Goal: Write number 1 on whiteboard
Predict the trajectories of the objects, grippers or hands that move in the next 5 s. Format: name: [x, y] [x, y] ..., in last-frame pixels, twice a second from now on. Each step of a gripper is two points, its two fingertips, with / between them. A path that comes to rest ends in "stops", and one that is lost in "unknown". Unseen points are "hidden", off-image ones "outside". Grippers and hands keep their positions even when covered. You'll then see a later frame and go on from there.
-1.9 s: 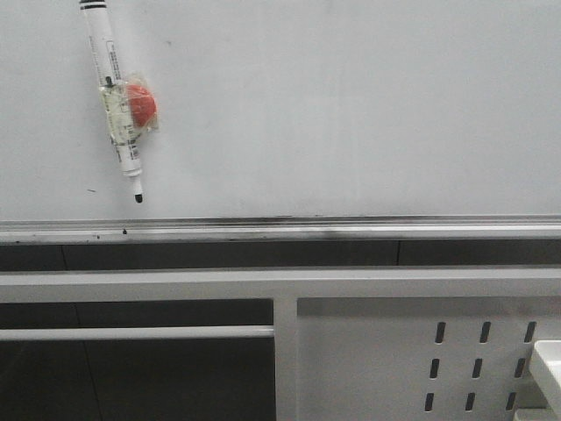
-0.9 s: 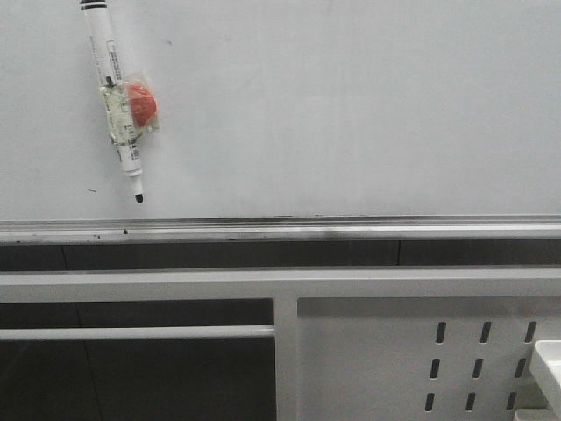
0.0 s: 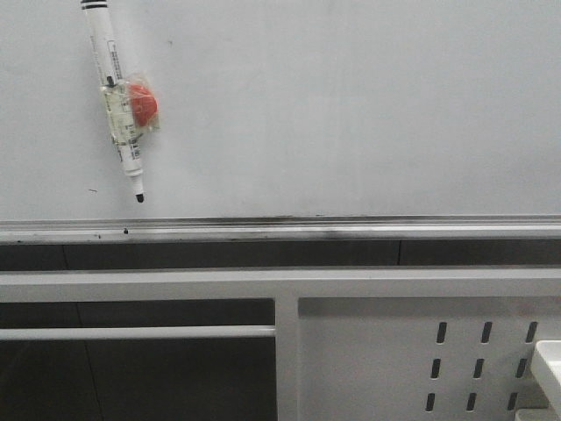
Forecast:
white marker with taped red magnet: [118, 96] [118, 96] [118, 96] [118, 96] [118, 96] [118, 96] [118, 96] [118, 96] [118, 96] [191, 85] [216, 99]
left gripper: outside outside outside outside outside outside [94, 160]/[53, 150] [154, 178]/[107, 171] [157, 170]/[132, 167] [222, 186]/[204, 180] [206, 212]/[191, 198]

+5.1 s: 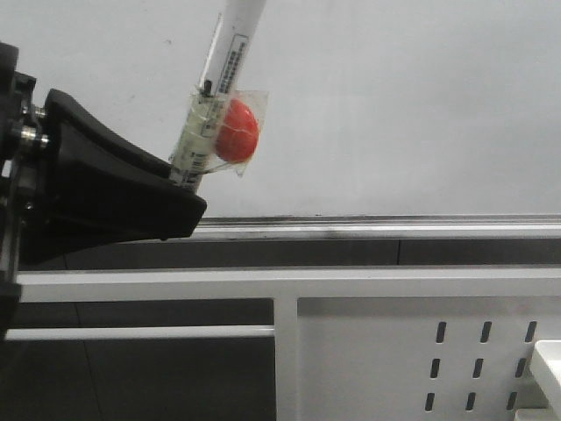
white marker with taped red magnet: [217, 103] [270, 133] [277, 123] [280, 111] [280, 101] [304, 53] [340, 0] hidden hidden hidden [366, 127]
left gripper: [198, 218]/[184, 202] [218, 236]/[204, 206] [226, 222]/[211, 186] [232, 209]/[216, 168] [233, 205]/[208, 147] [233, 202]/[195, 116] outside outside outside outside outside
right gripper: outside [377, 33]/[399, 26] [323, 69]/[342, 65] [275, 100]/[293, 98] [275, 89]/[293, 88] [276, 75]/[294, 75] outside outside outside outside [356, 113]/[373, 112]

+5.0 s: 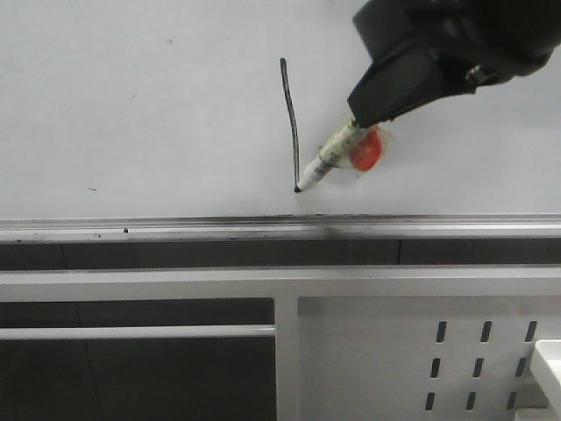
white marker with taped red magnet: [366, 127] [326, 112] [257, 73] [225, 49] [225, 50] [226, 52] [200, 46] [167, 37] [136, 40] [134, 71] [130, 111]
left gripper: outside outside [83, 192]/[66, 115] [181, 207]/[159, 145] [178, 190]/[159, 143] [183, 173]/[164, 137] [173, 157]/[155, 131] [159, 141]/[142, 125] [144, 129]/[129, 122] [150, 149]/[134, 145] [154, 180]/[136, 174]
right gripper: [356, 113]/[373, 112] [319, 98]/[338, 96] [253, 48]/[277, 47] [221, 22]/[254, 18] [220, 24]/[254, 19] [220, 25]/[254, 20] outside outside outside outside outside

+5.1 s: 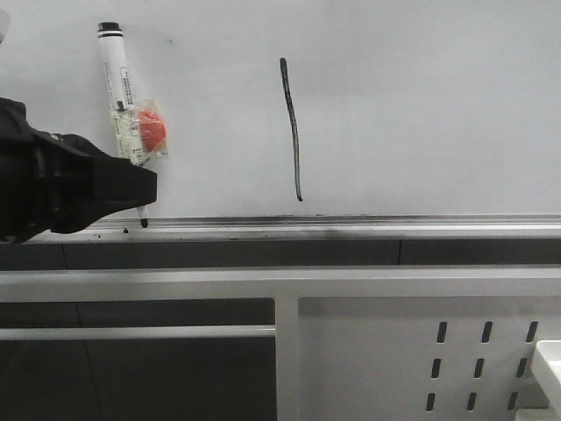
white marker with taped red magnet: [129, 119] [126, 108] [124, 110] [125, 108] stops
left gripper: [154, 187]/[137, 180] [156, 175]/[137, 170] [158, 175]/[139, 170] [141, 173]/[116, 167] [125, 170]/[94, 163] [79, 165]/[49, 158] [39, 162]/[5, 156] [98, 176]/[30, 163] [31, 0]/[0, 0] outside outside

